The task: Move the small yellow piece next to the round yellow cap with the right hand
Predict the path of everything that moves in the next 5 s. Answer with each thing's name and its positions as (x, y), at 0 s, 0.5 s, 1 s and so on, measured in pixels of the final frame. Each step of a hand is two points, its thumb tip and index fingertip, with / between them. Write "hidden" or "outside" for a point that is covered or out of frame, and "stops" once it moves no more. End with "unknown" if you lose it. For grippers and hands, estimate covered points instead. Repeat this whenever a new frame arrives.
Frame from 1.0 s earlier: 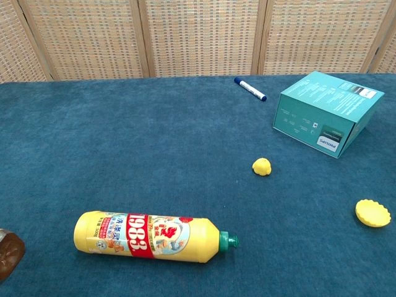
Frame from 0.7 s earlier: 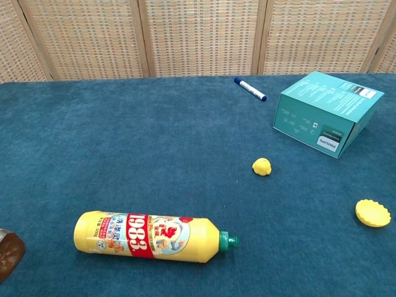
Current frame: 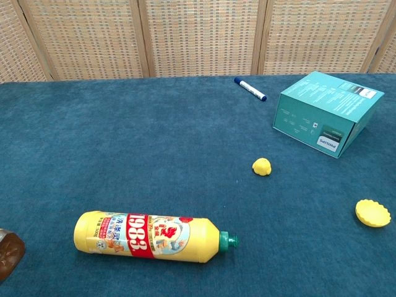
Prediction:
right robot hand: outside outside (368, 139)/(342, 89) (272, 161)/(256, 126) (252, 160)/(248, 135) (240, 165)/(235, 147) (239, 165)/(232, 153) (247, 165)/(237, 152) (254, 168)/(244, 155) (257, 173)/(246, 159) (264, 174)/(252, 162)

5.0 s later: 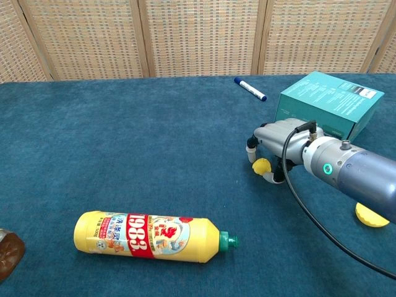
small yellow piece: (262, 167) (265, 168) (262, 165) (278, 146) (310, 142) (349, 157) (363, 196) (362, 204) (365, 204) (371, 212) (373, 212)
right robot hand: (264, 174)/(252, 162) (269, 177)/(258, 165) (266, 174)/(256, 161) (282, 157)/(271, 142) (314, 153)/(301, 137) (355, 168)/(338, 152) (370, 209)/(351, 189) (369, 217)/(351, 197) (372, 217)/(354, 197) (382, 226)/(348, 190) (395, 184)/(363, 144)

